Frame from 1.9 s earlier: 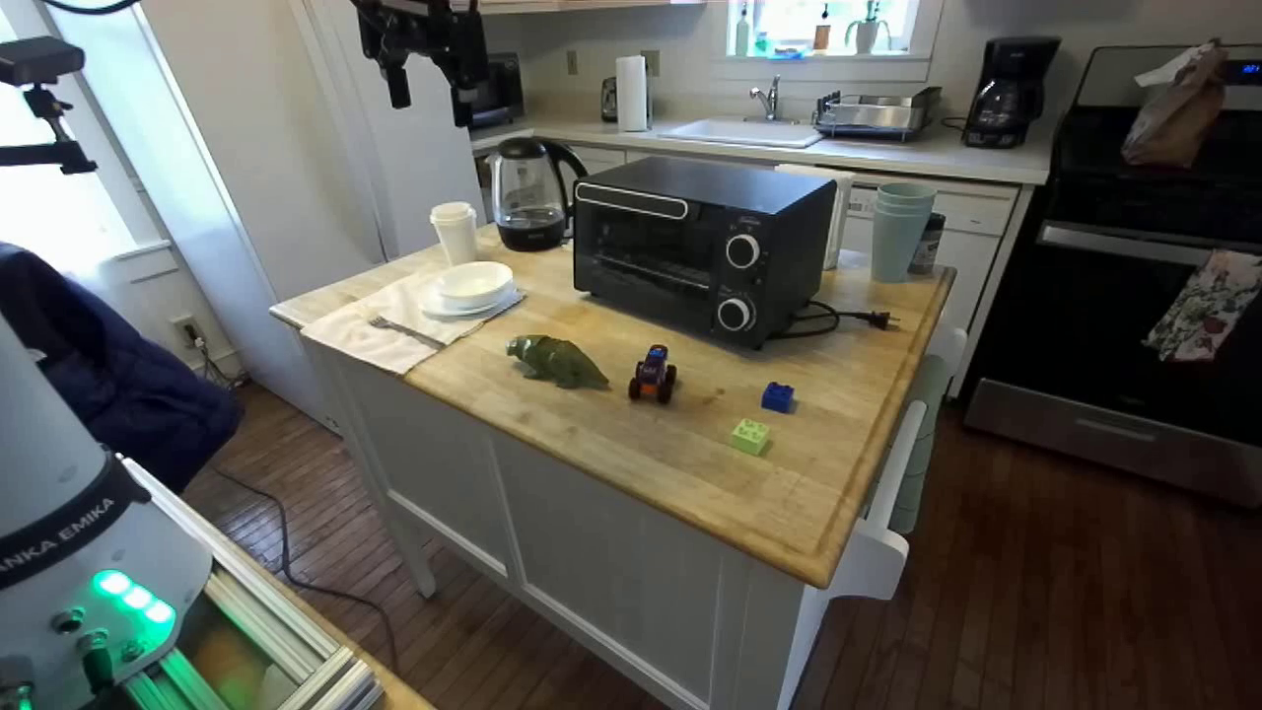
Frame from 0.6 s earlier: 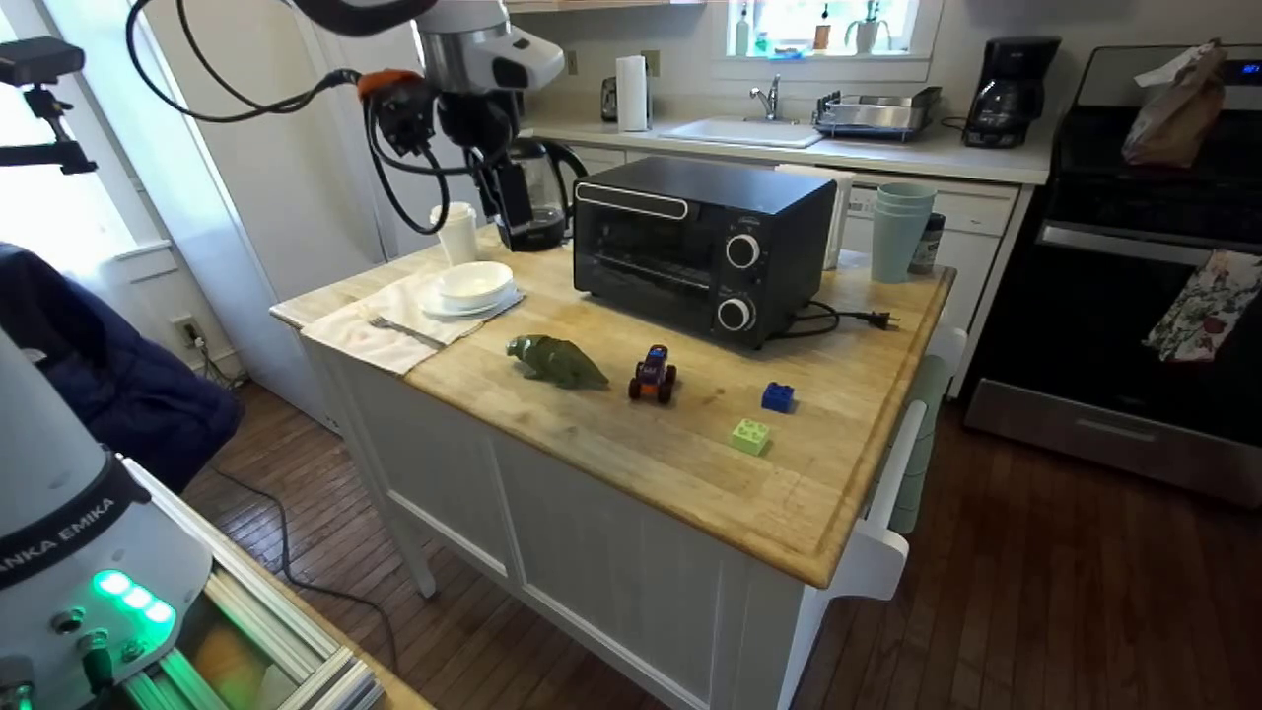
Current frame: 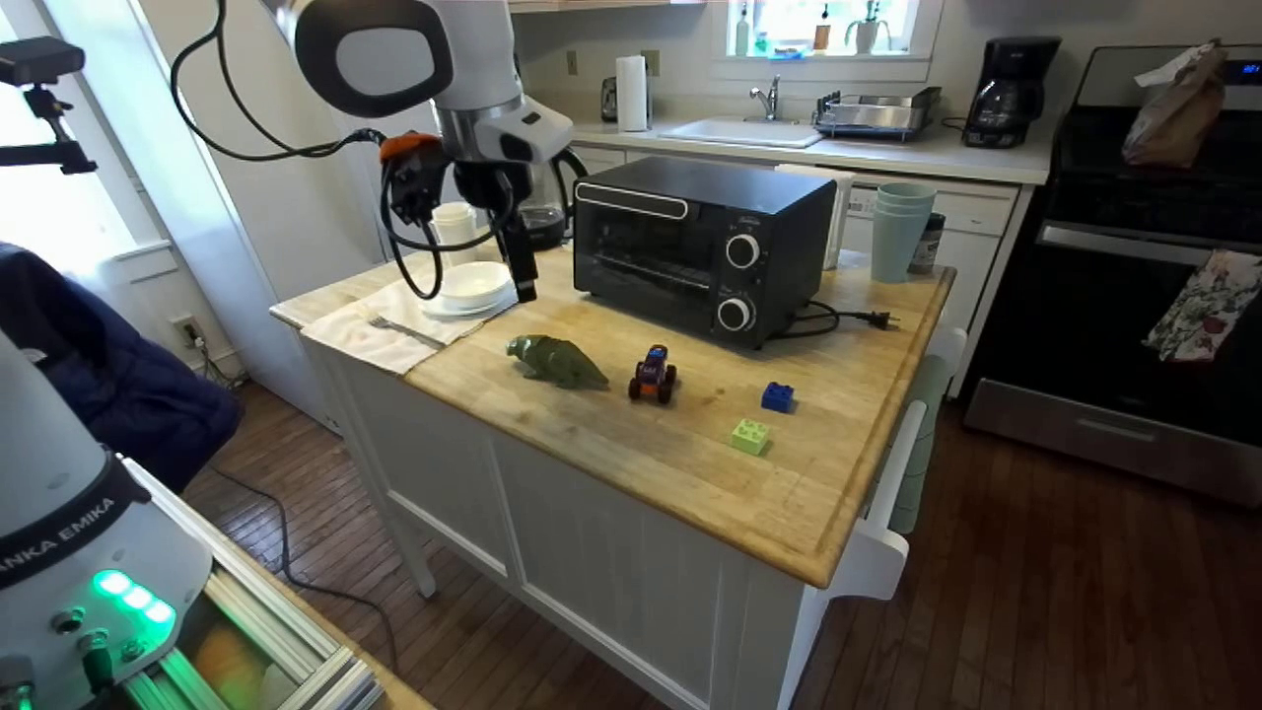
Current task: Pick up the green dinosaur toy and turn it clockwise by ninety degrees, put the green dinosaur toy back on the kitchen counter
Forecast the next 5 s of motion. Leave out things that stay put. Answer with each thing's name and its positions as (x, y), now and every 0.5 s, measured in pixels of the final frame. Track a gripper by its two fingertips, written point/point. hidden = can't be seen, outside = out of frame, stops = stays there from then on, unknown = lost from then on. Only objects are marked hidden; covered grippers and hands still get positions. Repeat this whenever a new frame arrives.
green dinosaur toy: (556, 361) (556, 361) (556, 361) (556, 361) (556, 361) (556, 361) (556, 361) (554, 350) (559, 344) stops
gripper: (528, 299)/(513, 262) (528, 299)/(513, 263) (534, 323)/(522, 287) (547, 346)/(540, 309) (553, 360)/(551, 323) (552, 366)/(553, 330) (551, 366)/(557, 330) (551, 363)/(559, 340) (552, 354)/(567, 337) stops

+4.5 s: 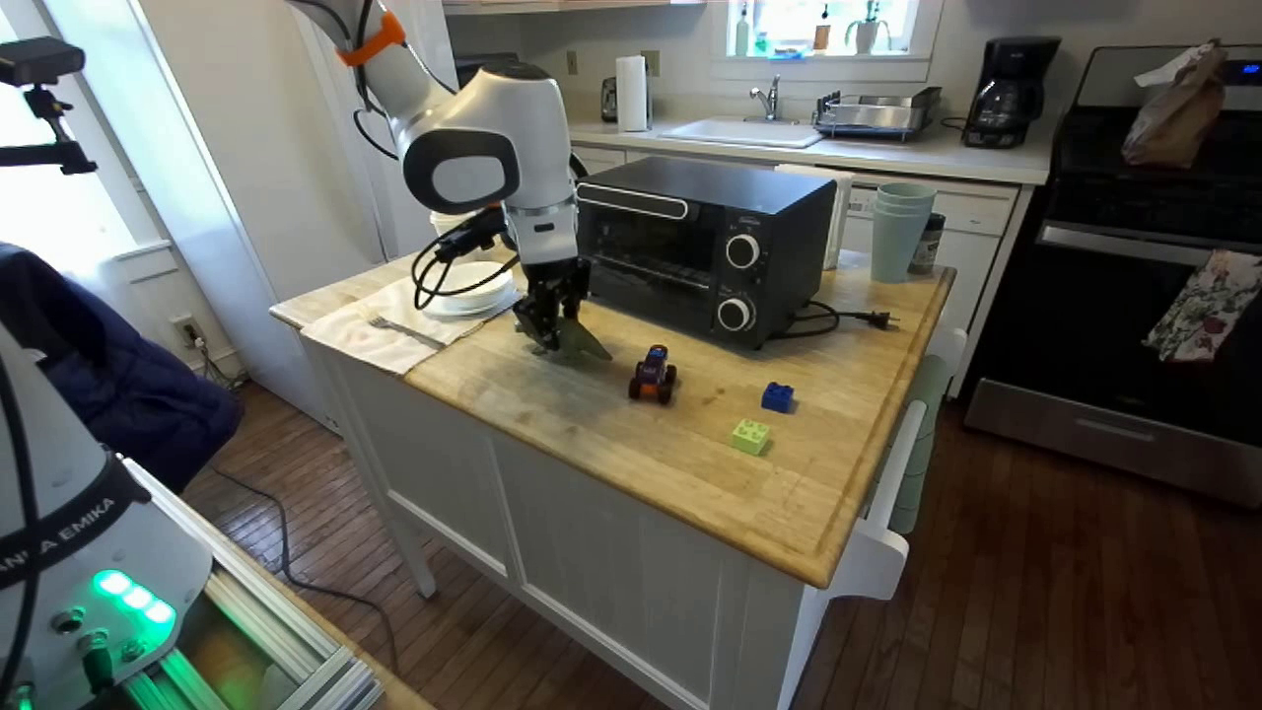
green dinosaur toy: (564, 337) (563, 336) (555, 338) (547, 340) (538, 346) stops
gripper: (553, 347)/(571, 330) (551, 345)/(570, 329) (537, 340)/(561, 327) (533, 342)/(561, 334) (518, 347)/(548, 343) (509, 348)/(553, 344) (515, 332)/(571, 315) (485, 314)/(535, 289) (471, 327)/(507, 300) (486, 328)/(498, 297) (489, 329)/(497, 297)

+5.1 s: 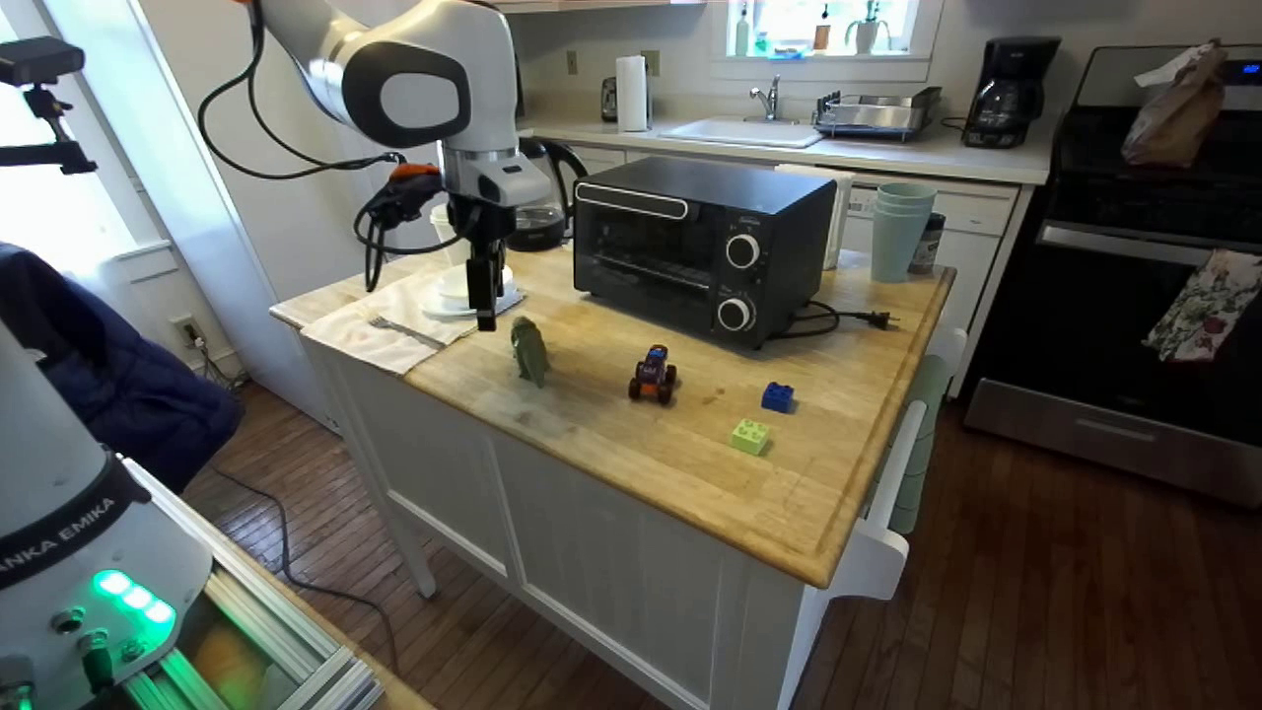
gripper: (489, 329)/(497, 297) (500, 332)/(491, 307) (515, 326)/(486, 308) (519, 326)/(484, 311) (540, 328)/(484, 322) (560, 323)/(499, 325) (554, 325)/(495, 328) (554, 331)/(495, 334) (551, 337)/(505, 339) (546, 342)/(515, 342) (548, 341)/(520, 337)

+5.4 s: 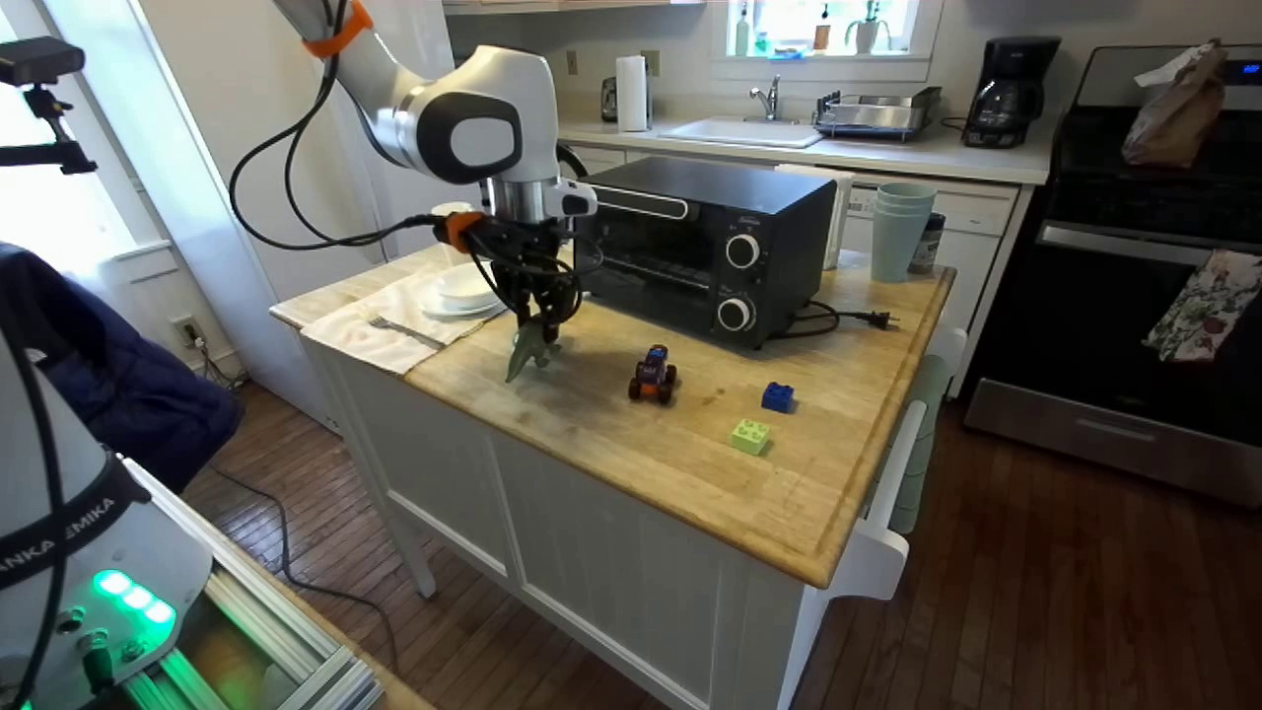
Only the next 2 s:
gripper: (551, 339)/(527, 330) (545, 343)/(528, 330) (543, 349)/(528, 335) (550, 339)/(523, 314) (552, 297)/(521, 278)

